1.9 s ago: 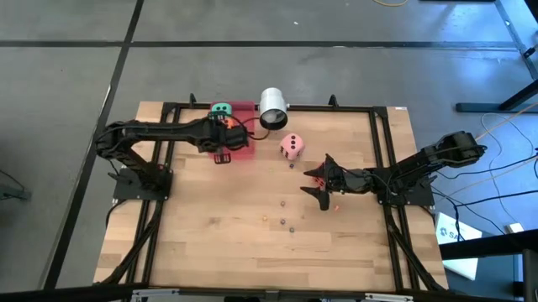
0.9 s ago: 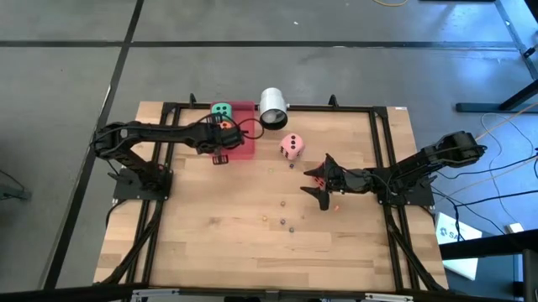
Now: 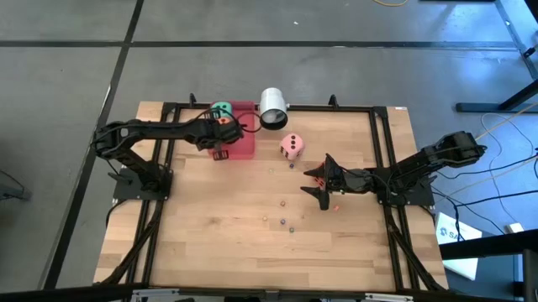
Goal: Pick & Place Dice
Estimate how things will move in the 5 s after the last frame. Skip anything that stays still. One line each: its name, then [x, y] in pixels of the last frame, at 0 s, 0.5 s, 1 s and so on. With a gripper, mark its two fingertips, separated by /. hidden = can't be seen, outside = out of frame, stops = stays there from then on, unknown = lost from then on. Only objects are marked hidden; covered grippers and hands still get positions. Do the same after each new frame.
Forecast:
robot's left gripper: [220, 130]/[220, 130] [220, 130]/[221, 134] [221, 124]/[223, 132] [228, 135]/[228, 139] [229, 138]/[229, 139] [228, 135]/[228, 135] [227, 132]/[227, 133] [228, 134]/[228, 134] [232, 135]/[232, 135] [242, 151]/[242, 152] [250, 176]/[250, 176]

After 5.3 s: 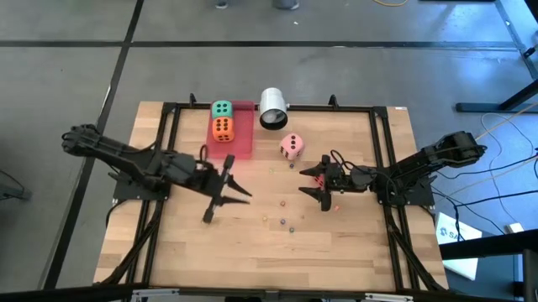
robot's left gripper: [251, 190]/[250, 195] [248, 212]/[241, 225] [255, 199]/[253, 210] [247, 186]/[246, 195] [254, 198]/[254, 206] [267, 214]/[267, 222] [268, 215]/[268, 222] [267, 213]/[266, 221] [267, 213]/[266, 221] [267, 215]/[266, 219] [268, 215]/[268, 216]

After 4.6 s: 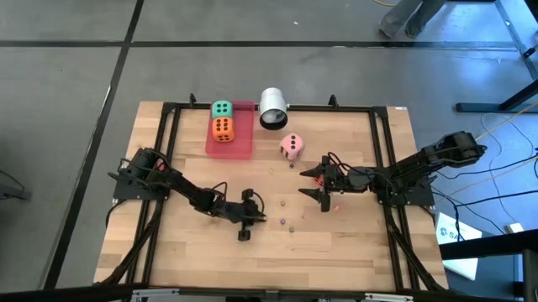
tiny orange die: [265, 218] [267, 213] [266, 193] [264, 177] [263, 176] [263, 174] [264, 174] [264, 174] [265, 174] [264, 175] [261, 180]
robot's left gripper: [267, 216]/[266, 218] [269, 213]/[269, 215] [267, 190]/[267, 191] [265, 171]/[265, 172] [264, 171]/[264, 172] [263, 169]/[264, 171] [264, 169]/[264, 170] [265, 171]/[265, 172] [265, 171]/[265, 172] [264, 169]/[264, 176] [243, 167]/[245, 178]
robot's right gripper: [299, 189]/[300, 174] [299, 189]/[300, 174] [298, 186]/[299, 172] [275, 182]/[275, 171] [264, 180]/[264, 170] [264, 180]/[264, 170] [264, 180]/[264, 172] [264, 177]/[264, 173] [264, 175]/[264, 174] [265, 177]/[264, 175] [260, 182]/[260, 180]

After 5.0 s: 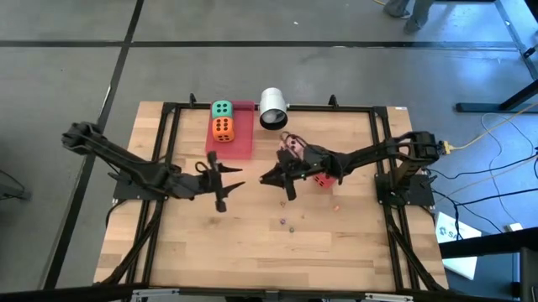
tiny orange die: [261, 180] [256, 178] [253, 178] [251, 179] [252, 178] [253, 177] [253, 174] [254, 170] [253, 167] [253, 167] hidden
robot's left gripper: [243, 167]/[245, 178] [231, 166]/[233, 176] [233, 164]/[232, 171] [241, 165]/[240, 171] [255, 169]/[253, 175] [255, 170]/[253, 174] [254, 172]/[254, 174] [254, 174]/[253, 175] [254, 174]/[253, 174] [254, 174]/[253, 175] [254, 166]/[252, 173]
robot's right gripper: [260, 182]/[260, 180] [254, 179]/[254, 176] [253, 179]/[253, 176] [251, 179]/[251, 176] [252, 179]/[252, 176] [252, 177]/[252, 174] [252, 173]/[252, 171] [252, 170]/[252, 165] [252, 170]/[252, 164] [252, 169]/[253, 163] [267, 169]/[270, 152]

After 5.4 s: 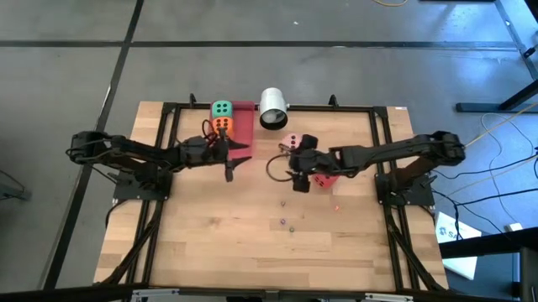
tiny gray die: [282, 203] [282, 203] [282, 203] [282, 203] [282, 203] [282, 203] [282, 203] [286, 192] [283, 182] [277, 177] [272, 174]
robot's left gripper: [252, 155]/[253, 165] [253, 163]/[254, 173] [258, 175]/[258, 184] [258, 177]/[258, 186] [258, 177]/[258, 186] [258, 177]/[258, 186] [258, 177]/[258, 185] [262, 173]/[262, 181] [264, 170]/[263, 178] [266, 177]/[265, 183] [276, 183]/[274, 189]
robot's right gripper: [286, 171]/[290, 153] [287, 181]/[290, 165] [283, 200]/[285, 183] [280, 212]/[281, 196] [282, 212]/[283, 196] [282, 209]/[283, 198] [282, 205]/[283, 202] [282, 197]/[282, 195] [284, 182]/[284, 179] [275, 176]/[276, 173] [272, 174]/[272, 171]

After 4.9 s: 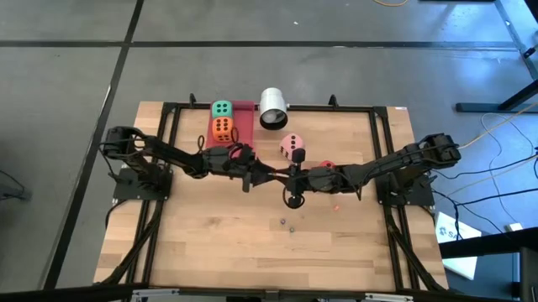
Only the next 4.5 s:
tiny gray die: [272, 174] [272, 174] [272, 174] [274, 174] [272, 174] [270, 174] [244, 154] [228, 147] [223, 142] [227, 142]
robot's left gripper: [276, 183]/[274, 190] [276, 183]/[275, 189] [275, 184]/[275, 187] [275, 185]/[275, 186] [275, 185]/[275, 186] [271, 184]/[271, 185] [246, 161]/[247, 162] [229, 149]/[230, 150] [225, 147]/[225, 148] [231, 147]/[232, 148]
robot's right gripper: [272, 175]/[273, 172] [272, 175]/[272, 172] [272, 175]/[272, 172] [271, 177]/[272, 172] [271, 183]/[271, 171] [276, 176]/[279, 159] [294, 165]/[299, 149] [320, 162]/[324, 148] [322, 167]/[325, 154] [322, 167]/[325, 153]

